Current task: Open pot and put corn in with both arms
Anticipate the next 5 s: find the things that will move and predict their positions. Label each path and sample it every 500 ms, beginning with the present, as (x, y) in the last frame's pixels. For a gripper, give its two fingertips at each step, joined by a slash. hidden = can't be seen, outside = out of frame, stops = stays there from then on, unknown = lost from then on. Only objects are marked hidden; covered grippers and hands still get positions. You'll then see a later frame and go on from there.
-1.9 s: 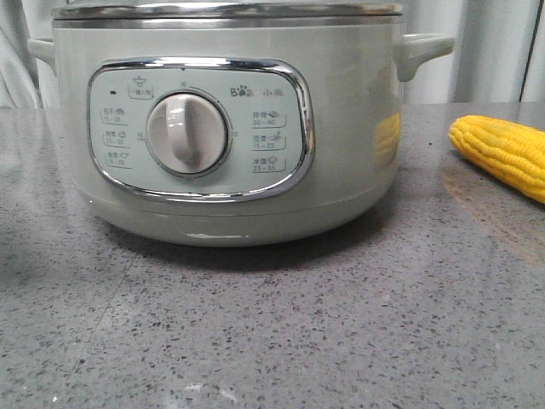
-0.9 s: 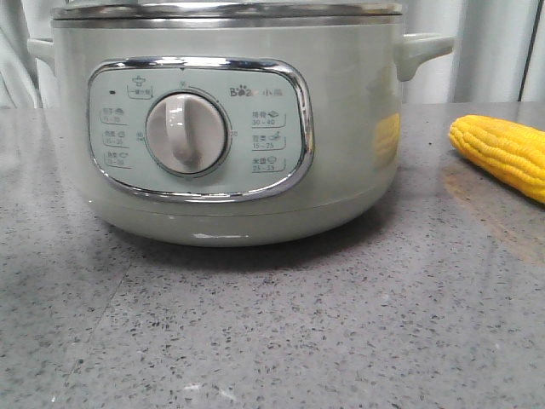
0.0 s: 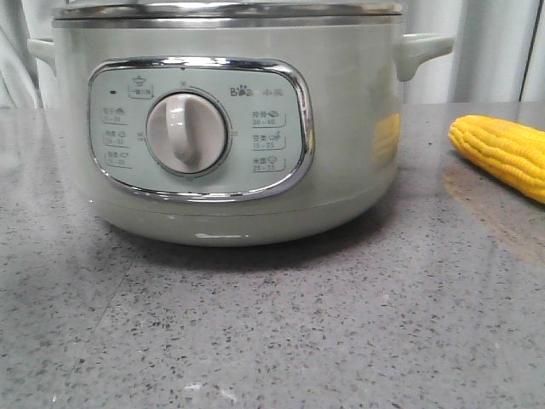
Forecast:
glass pot lid: (228, 9) hidden hidden hidden (6, 27) (7, 111) (19, 147) (31, 183) (36, 198) stops
yellow corn cob: (504, 153) (504, 153) (504, 153) (504, 153) (504, 153) (504, 153) (504, 153) (504, 153) (504, 153) (504, 153) (510, 139)
right gripper: outside outside outside outside outside outside outside outside outside (494, 129)/(543, 119) (514, 137)/(543, 126)

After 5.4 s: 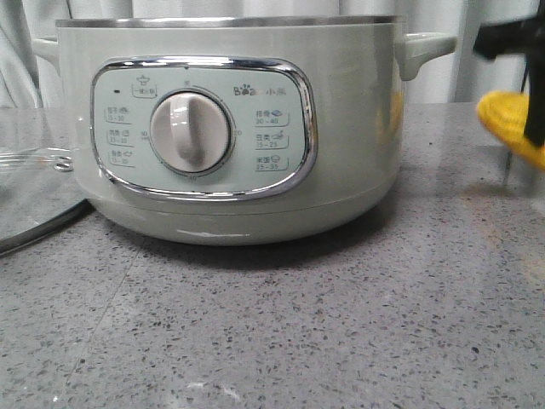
yellow corn cob: (516, 124) hidden (266, 9) hidden hidden hidden hidden hidden hidden hidden hidden
right gripper: (535, 145)/(543, 132) outside (247, 32)/(296, 26) outside outside outside outside outside outside outside outside

